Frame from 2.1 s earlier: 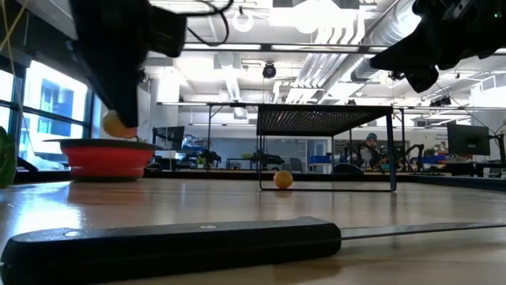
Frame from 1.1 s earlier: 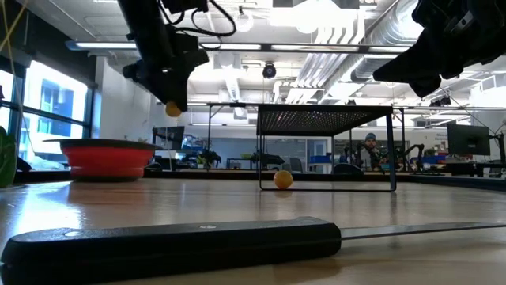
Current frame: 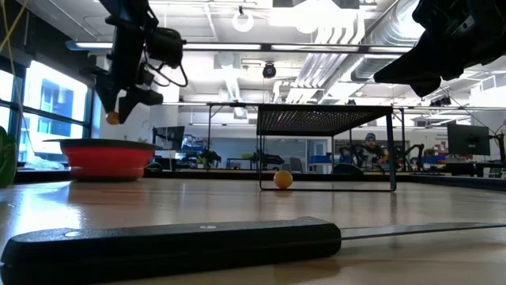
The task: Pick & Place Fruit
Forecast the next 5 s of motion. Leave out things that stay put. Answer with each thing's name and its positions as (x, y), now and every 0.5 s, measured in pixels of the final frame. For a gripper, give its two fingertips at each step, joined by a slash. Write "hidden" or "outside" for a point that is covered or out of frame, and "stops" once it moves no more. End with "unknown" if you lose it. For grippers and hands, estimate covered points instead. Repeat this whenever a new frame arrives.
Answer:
robot's left gripper: (111, 116)/(121, 121) (98, 138)/(108, 142) (98, 152)/(109, 155) (99, 151)/(109, 155) (93, 145)/(112, 152) (123, 124)/(145, 125) (142, 112)/(155, 117) (178, 107)/(199, 102) (153, 122)/(169, 122) (119, 115)/(127, 127) (116, 123)/(126, 135)

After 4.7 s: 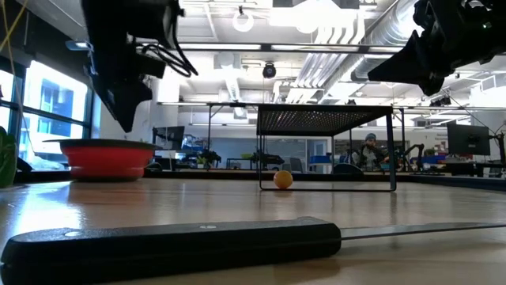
red collapsible colander: (107, 160) (107, 160) (107, 160) (107, 160) (107, 160) (106, 159) (105, 158) (116, 158) (131, 155) (142, 154) (149, 153)
robot's left gripper: (119, 119)/(129, 131) (116, 124)/(126, 135) (131, 126)/(141, 136) (112, 143)/(122, 156) (112, 147)/(120, 158) (126, 155)/(128, 157) (124, 160)/(126, 162) (139, 152)/(140, 153) (143, 148)/(143, 148) (156, 164)/(157, 164) (169, 139)/(170, 139)

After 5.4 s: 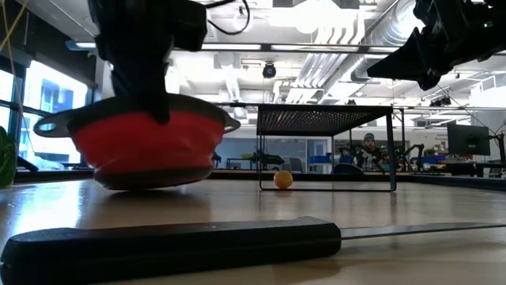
red collapsible colander: (146, 142) (137, 137) (138, 148) stops
robot's left gripper: (158, 124)/(159, 122) (149, 114)/(150, 111) (158, 137)/(159, 109) (203, 83)/(205, 57) (164, 59)/(164, 58) (176, 64)/(176, 63) (192, 68)/(192, 67) (192, 68)/(192, 67) (149, 89)/(149, 89) (138, 92)/(138, 92) (154, 88)/(154, 88)
robot's right gripper: (367, 71)/(367, 72) (367, 72)/(367, 72) (367, 72)/(367, 72) (370, 61)/(370, 61) (371, 54)/(371, 54) (371, 51)/(371, 51) (362, 8)/(362, 8) outside (305, 52)/(305, 53) (307, 123)/(307, 123) (305, 133)/(305, 133)

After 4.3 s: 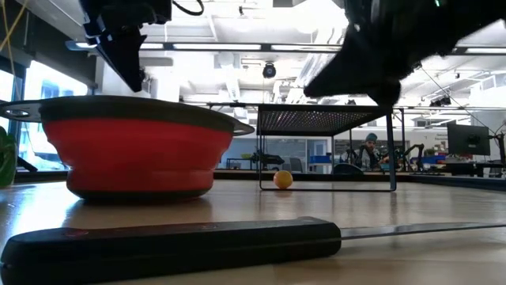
small orange fruit with stem: (283, 180) (283, 180) (283, 180) (283, 180) (283, 180) (283, 180) (277, 179) (266, 179) (269, 179) (274, 179) (266, 179)
robot's left gripper: (139, 91)/(139, 92) (148, 86)/(148, 86) (144, 118)/(145, 118) (155, 105)/(155, 106) (149, 106)/(149, 107) stops
robot's right gripper: (305, 93)/(305, 93) (308, 132)/(308, 133) (307, 141)/(307, 141) (289, 149)/(290, 149) (289, 148)/(289, 148) (306, 161)/(306, 161) (292, 171)/(292, 171) (277, 153)/(278, 153) (285, 150)/(285, 150) (308, 158)/(308, 158) (331, 155)/(332, 155)

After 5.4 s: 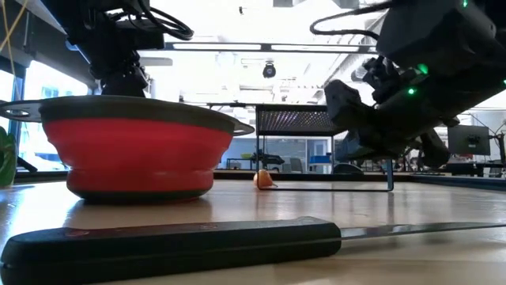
small orange fruit with stem: (263, 179) (274, 179) (272, 179) (266, 178) (263, 178) (267, 179) (268, 179) (265, 179) stops
black metal mesh rack: (324, 147) (324, 147) (338, 146) (349, 146) (355, 146) stops
robot's left gripper: (148, 107)/(148, 107) (147, 107)/(148, 108) (147, 107)/(148, 108) (147, 107)/(148, 108) (149, 107)/(150, 108) (168, 97)/(168, 97) (224, 98)/(224, 98) (243, 119)/(243, 119) (261, 135)/(261, 135) (270, 139)/(270, 139) (267, 140)/(274, 138)
robot's right gripper: (335, 153)/(335, 153) (366, 160)/(366, 160) (397, 156)/(397, 156) (429, 143)/(429, 143) (427, 140)/(427, 140) (408, 120)/(408, 120) (399, 100)/(399, 100) (413, 40)/(413, 40) (445, 28)/(445, 28) (438, 14)/(438, 14) (435, 10)/(435, 10)

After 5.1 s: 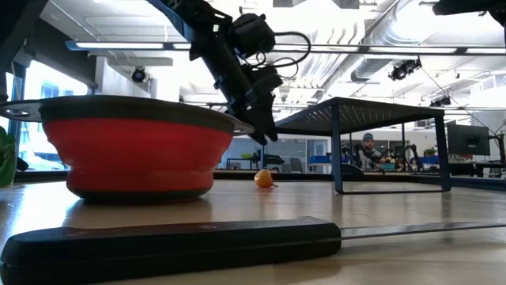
small orange fruit with stem: (263, 179) (264, 179) (265, 179) (265, 179) (264, 179) (264, 179) (264, 179) hidden hidden hidden (139, 100)
robot's left gripper: (266, 143)/(276, 139) (265, 154)/(281, 150) (257, 175)/(273, 172) (258, 184)/(274, 183) (260, 184)/(272, 183) (262, 184)/(270, 183) (263, 184)/(271, 183) (262, 155)/(268, 153) (233, 112)/(235, 106) (207, 84)/(202, 74) (158, 114)/(143, 100)
robot's right gripper: (435, 9)/(435, 9) (433, 5)/(433, 5) (432, 3)/(432, 3) (431, 2)/(431, 2) (431, 2)/(431, 2) (431, 2)/(431, 2) (431, 2)/(431, 2) (432, 2)/(432, 2) (431, 1)/(431, 1) outside outside

